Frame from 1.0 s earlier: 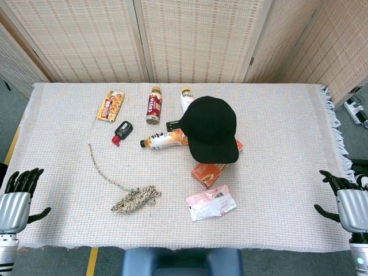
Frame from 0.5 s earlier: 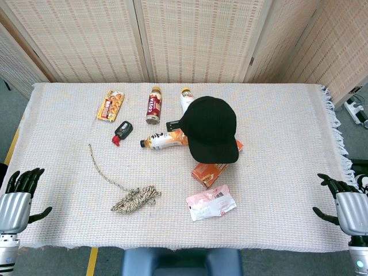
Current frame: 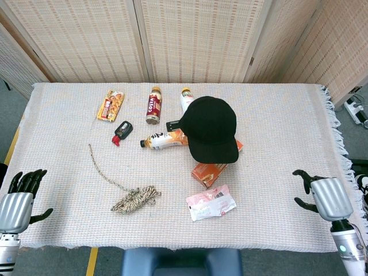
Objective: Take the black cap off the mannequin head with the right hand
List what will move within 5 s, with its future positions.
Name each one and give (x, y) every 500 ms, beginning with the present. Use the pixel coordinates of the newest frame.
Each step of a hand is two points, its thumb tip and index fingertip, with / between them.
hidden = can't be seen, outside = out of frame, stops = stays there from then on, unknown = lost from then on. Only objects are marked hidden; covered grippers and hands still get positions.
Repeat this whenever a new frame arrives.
black cap: (210, 129) (210, 129) (209, 129) (210, 126) (216, 114) (233, 104) (258, 111) (267, 128) (265, 133) (261, 133) (261, 133)
left robot hand: (52, 209)/(46, 171) (53, 210)/(47, 171) (53, 210)/(48, 172) (53, 211)/(48, 172) (57, 211)/(53, 172) (62, 211)/(60, 172) (65, 212)/(63, 173) (68, 213)/(67, 174) (68, 214)/(67, 175) (67, 213)/(65, 173) (66, 210)/(62, 171)
right robot hand: (295, 199)/(293, 173) (257, 177)/(255, 157) (233, 167)/(231, 145) (228, 158)/(228, 137) (237, 138)/(240, 123) (253, 119)/(256, 105) (270, 121)/(275, 104) (278, 140)/(279, 124) (269, 155)/(272, 132) (276, 173)/(288, 141) (299, 189)/(313, 156)

